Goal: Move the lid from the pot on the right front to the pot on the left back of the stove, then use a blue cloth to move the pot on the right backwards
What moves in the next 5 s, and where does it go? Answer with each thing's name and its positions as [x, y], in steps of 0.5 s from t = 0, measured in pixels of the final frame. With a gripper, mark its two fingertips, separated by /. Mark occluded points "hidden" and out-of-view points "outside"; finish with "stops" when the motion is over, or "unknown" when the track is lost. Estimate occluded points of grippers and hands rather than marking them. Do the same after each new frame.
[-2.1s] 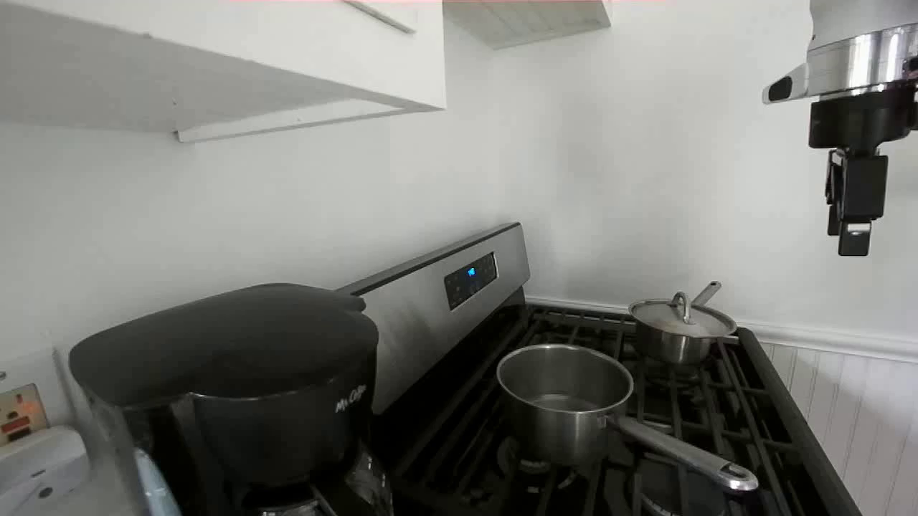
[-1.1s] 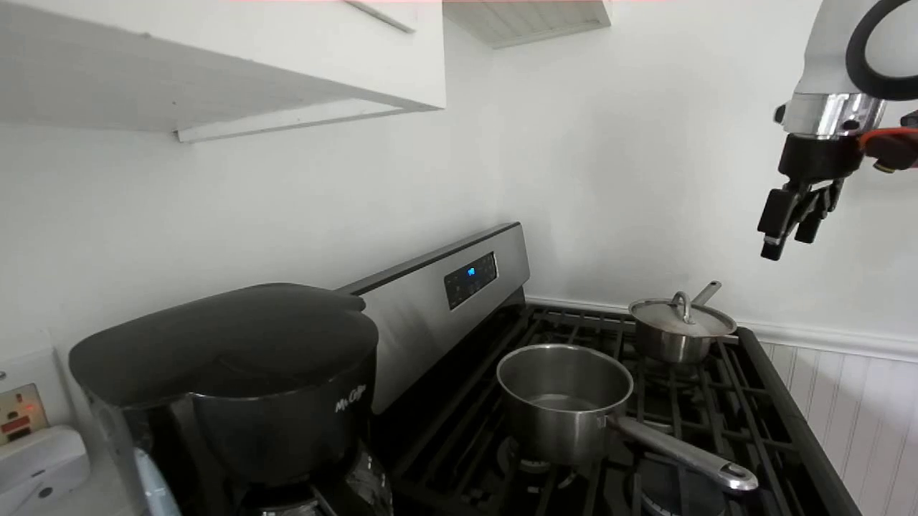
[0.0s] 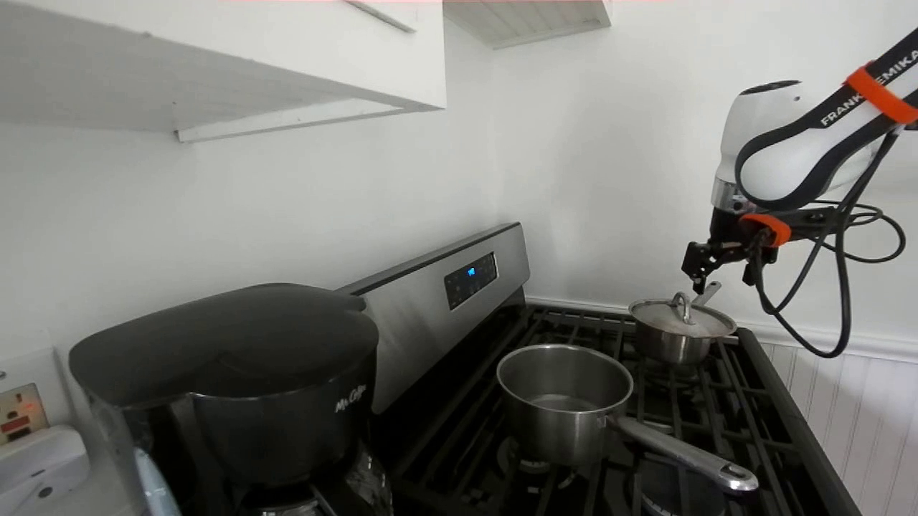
steel pot lid: [683, 318] [683, 318] [682, 318] [681, 317] [681, 316] [684, 311] [686, 304] [683, 292] [690, 290] [692, 297] [695, 305]
gripper: [746, 283]/[700, 292] [713, 294]/[669, 298] [698, 301]/[658, 302] [684, 304]/[667, 305] [681, 303]/[674, 303] [684, 299]/[678, 300] [686, 291]/[679, 291] [685, 277]/[678, 277] [688, 275]/[681, 276] [690, 284]/[684, 285] [693, 286]/[687, 288]

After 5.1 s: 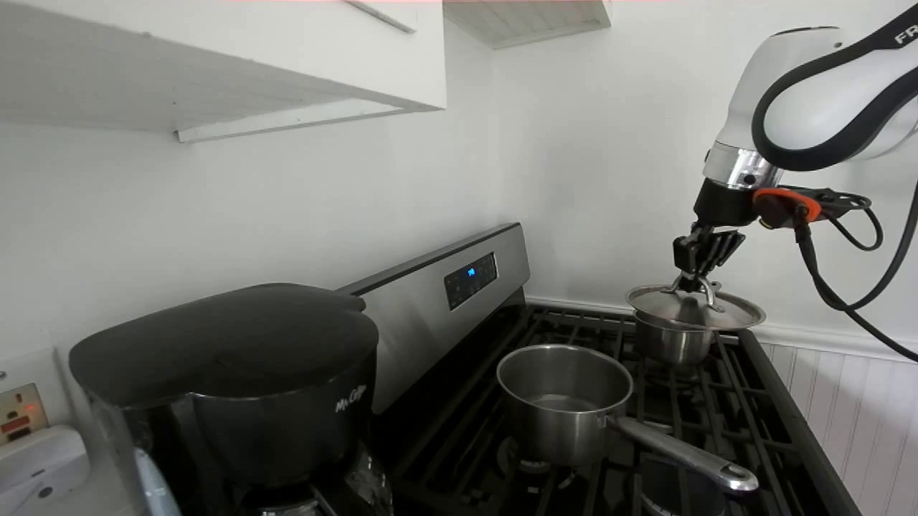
steel pot lid: [696, 307] [649, 318] [614, 336] [593, 355] [581, 370] [574, 371] [566, 372] stops
gripper: [690, 288]/[685, 290] [644, 298]/[639, 300] [607, 314]/[604, 318] [587, 332]/[585, 337] [575, 347]/[573, 352] [563, 350]/[561, 355] [557, 350]/[555, 355] stops

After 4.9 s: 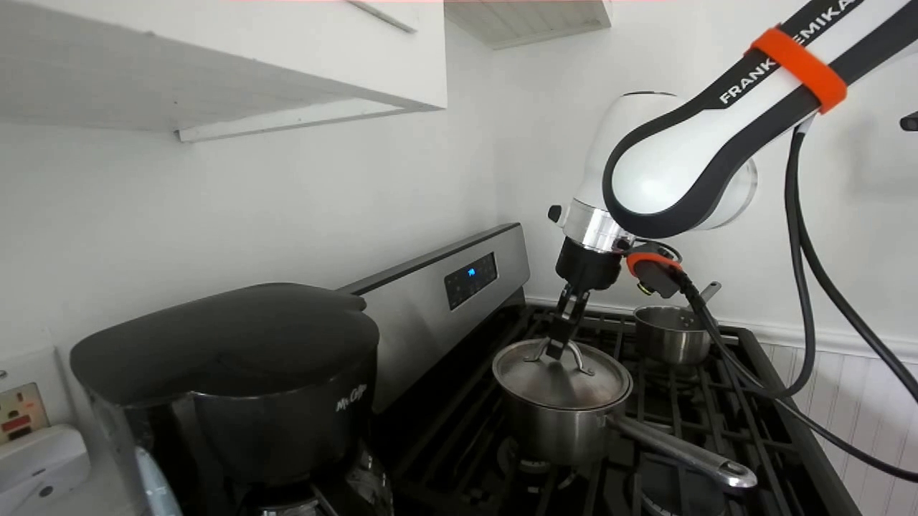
gripper: [554, 353]/[553, 357] [559, 356]/[557, 361] [564, 358]/[560, 366] [570, 331]/[558, 351] [593, 310]/[577, 331] [637, 337]/[612, 364] [637, 353]/[611, 381] [627, 394]/[595, 424] [640, 427]/[600, 463] [644, 465]/[586, 500] [665, 494]/outside

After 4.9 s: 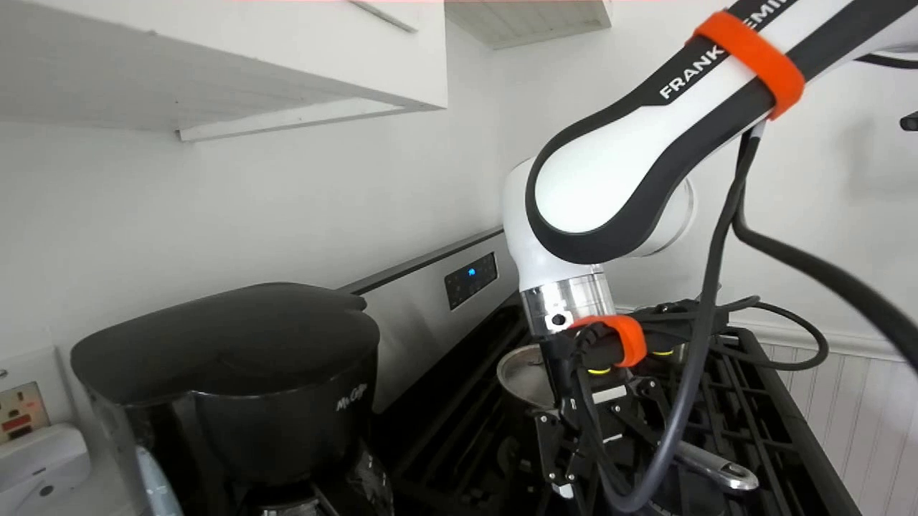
blue cloth: hidden hidden hidden hidden hidden hidden hidden [658, 504] [641, 458] [624, 413] [615, 374]
gripper: [659, 489]/outside outside outside outside outside outside outside [672, 513]/[670, 513] [649, 437]/[648, 437] [622, 355]/[621, 356] [616, 313]/[615, 313]

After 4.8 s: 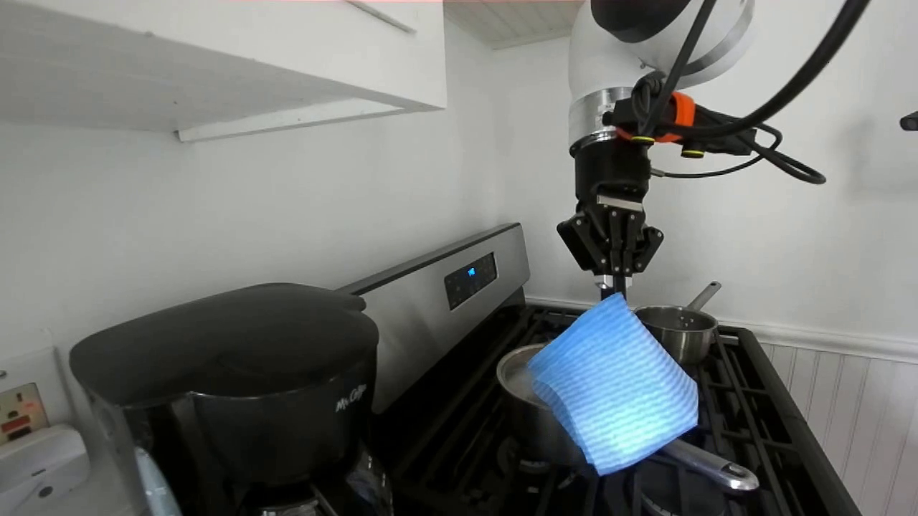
blue cloth: [614, 386] [618, 357] [625, 326] [640, 303] [648, 303] [658, 309] [660, 317] [663, 316] [656, 324] [651, 332] [653, 335]
gripper: [616, 314]/[615, 314] [615, 310]/[614, 310] [632, 263]/[631, 263] [644, 246]/[644, 246] [653, 246]/[652, 246] [660, 262]/[660, 262] [662, 276]/[661, 276] [663, 272]/[662, 272] [649, 289]/[649, 289] [650, 297]/[649, 297] [657, 298]/[639, 300]

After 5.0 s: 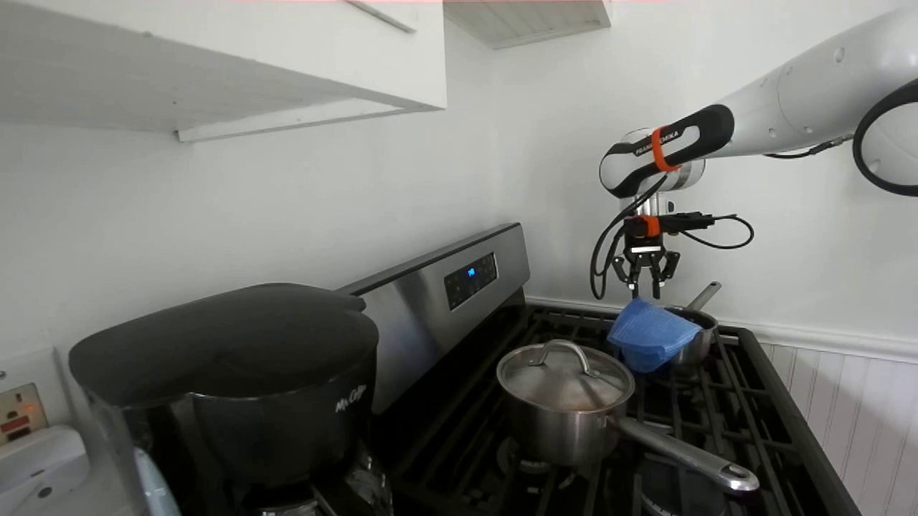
small steel saucepan: [676, 333] [676, 333] [676, 333] [676, 333] [676, 333] [676, 333] [675, 333] [674, 333] [673, 333] [668, 332] [657, 330]
gripper: [657, 298]/[639, 300] [664, 292]/[625, 295] [652, 288]/[610, 288] [658, 302]/[617, 302] [652, 297]/[617, 303] [657, 306]/[626, 312] [668, 314]/[637, 322] [663, 333]/[640, 340] [655, 340]/[647, 343] [650, 343]/[648, 344] [639, 342]/[636, 342]

